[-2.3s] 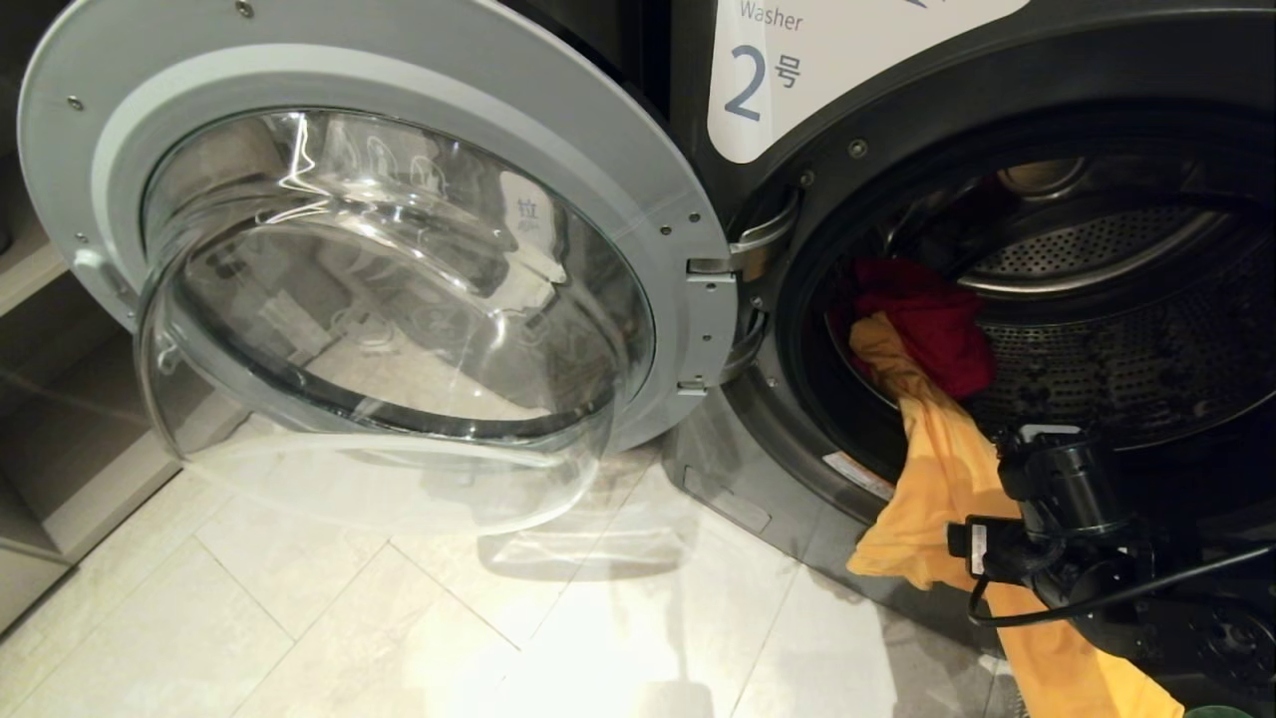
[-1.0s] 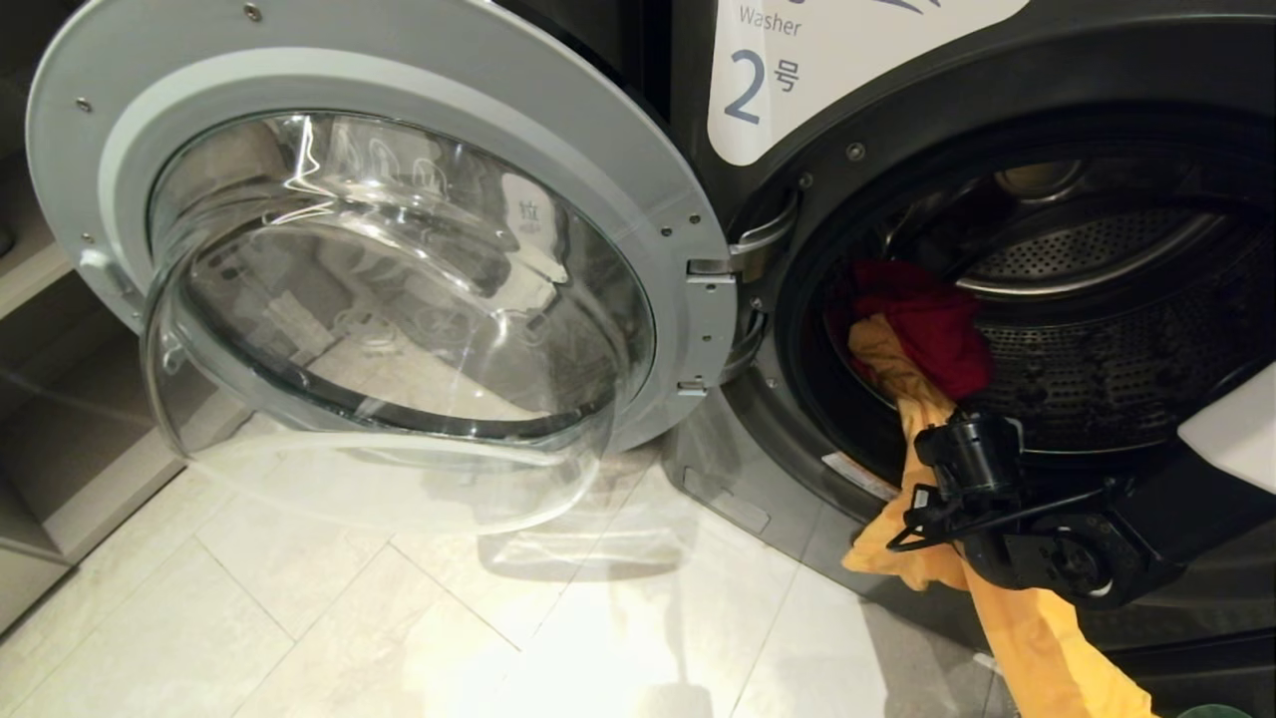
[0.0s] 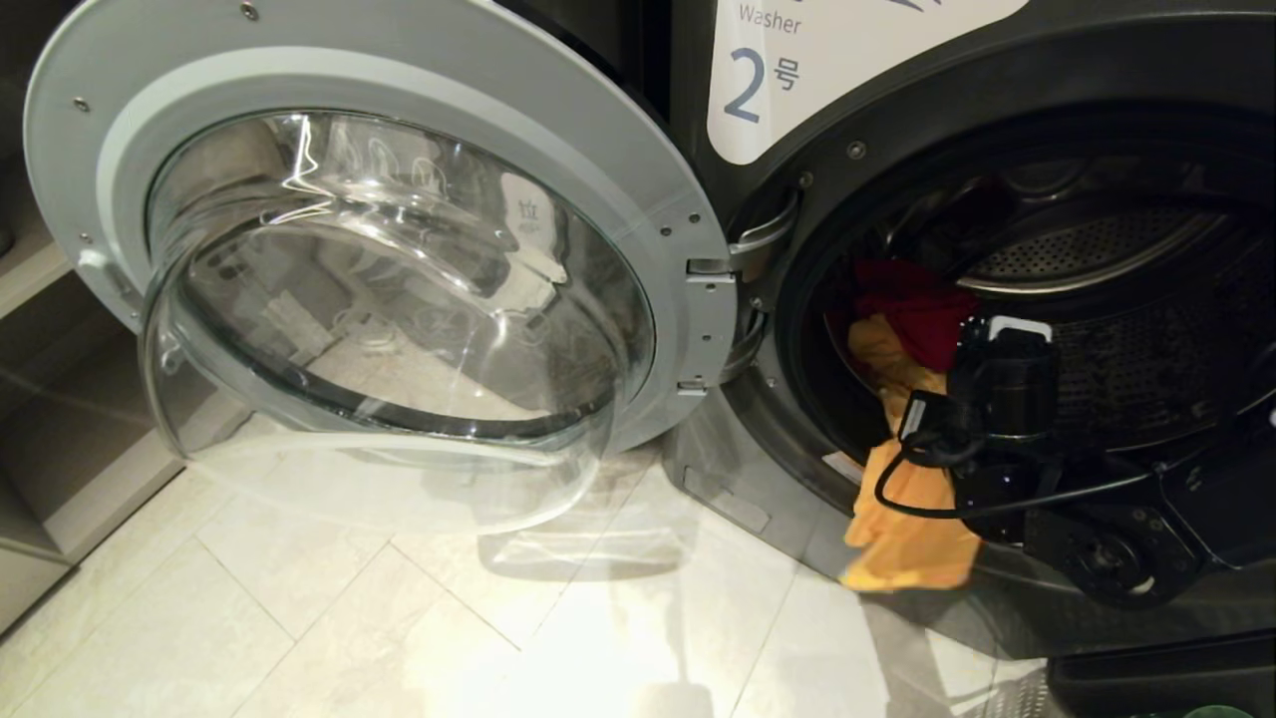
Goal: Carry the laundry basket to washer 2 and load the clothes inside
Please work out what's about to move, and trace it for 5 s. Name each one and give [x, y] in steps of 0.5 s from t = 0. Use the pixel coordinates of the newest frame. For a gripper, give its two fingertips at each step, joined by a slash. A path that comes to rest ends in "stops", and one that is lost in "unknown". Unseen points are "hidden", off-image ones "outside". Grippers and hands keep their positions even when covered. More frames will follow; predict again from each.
yellow garment: [913, 459] [910, 396] [911, 341] [907, 337] [902, 332] [909, 333] [917, 335] stops
robot's right gripper: [961, 399]/[966, 401] [984, 255]/[989, 257] [1029, 183]/[1035, 184] [989, 232]/[994, 234] [950, 264]/[983, 270] [937, 287]/[1009, 304] [928, 417]/[1015, 428] [1073, 508]/[1078, 508] [1215, 642]/[1221, 643] outside outside

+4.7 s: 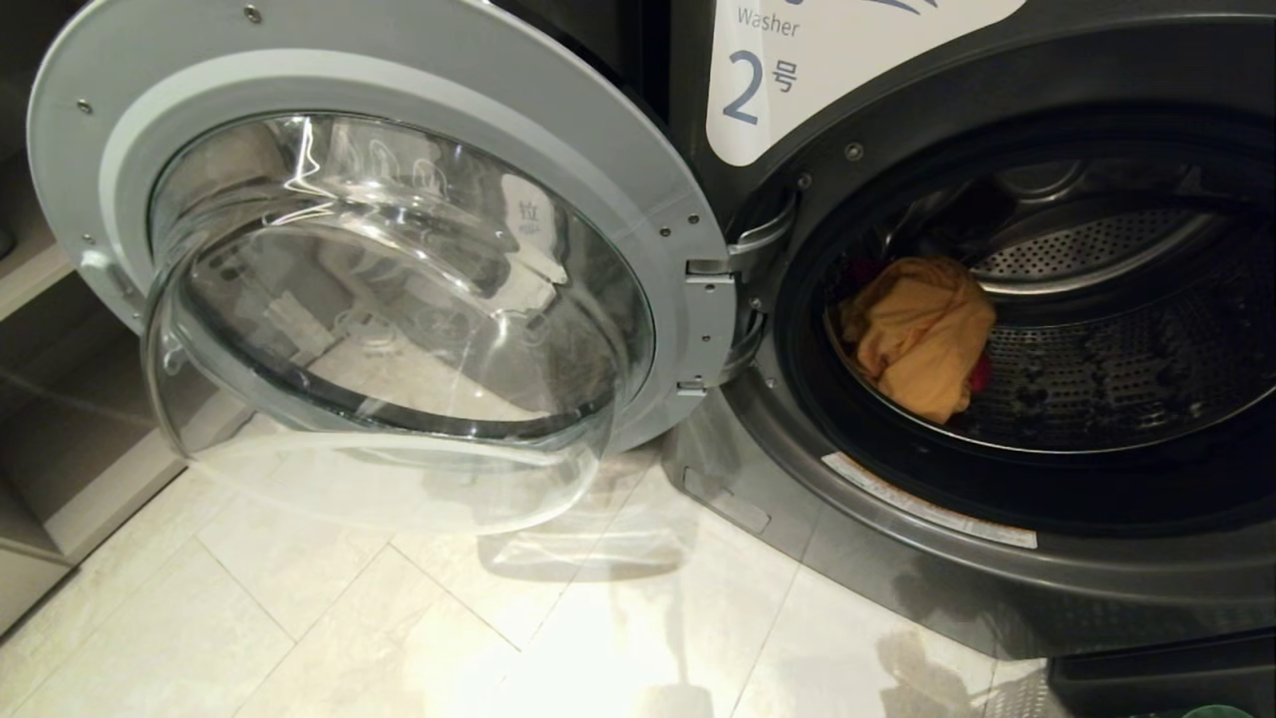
yellow garment: [919, 335] [919, 335] [908, 333] [828, 318] [736, 308] [698, 305] stops

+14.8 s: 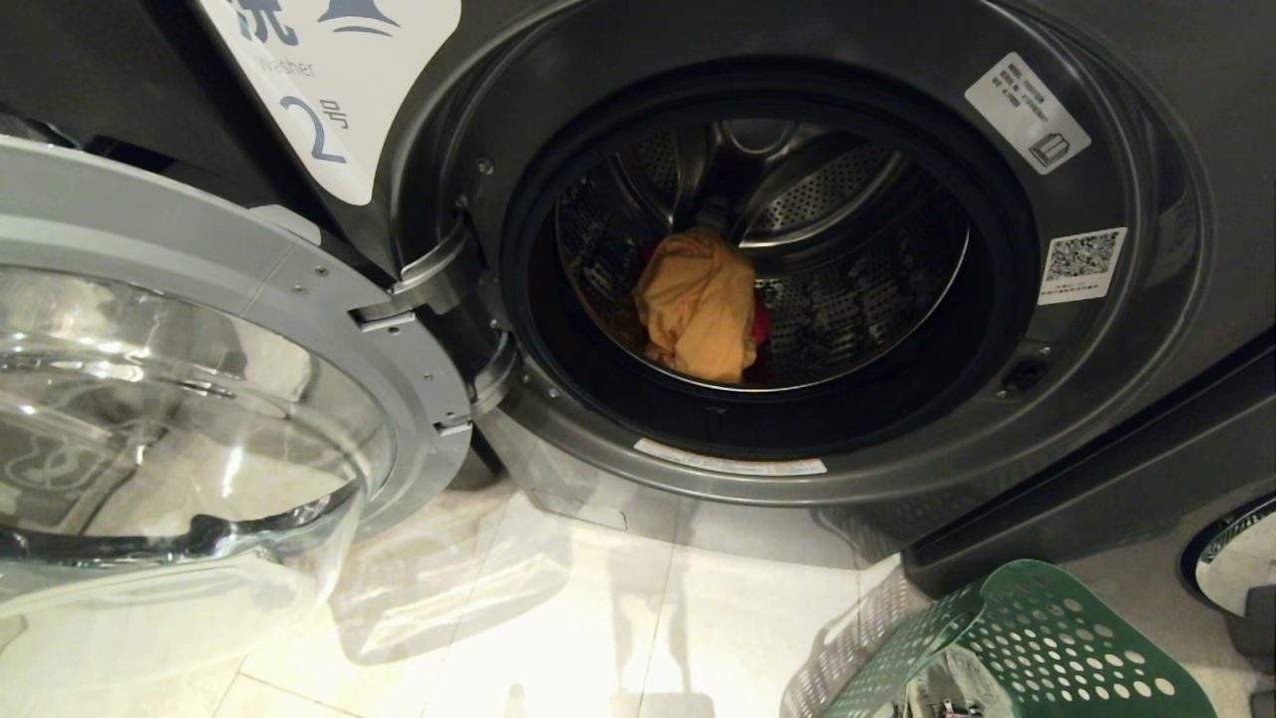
yellow garment: [698, 305] [688, 306] [538, 317] [485, 329] [475, 331] [477, 324] [481, 311] stops

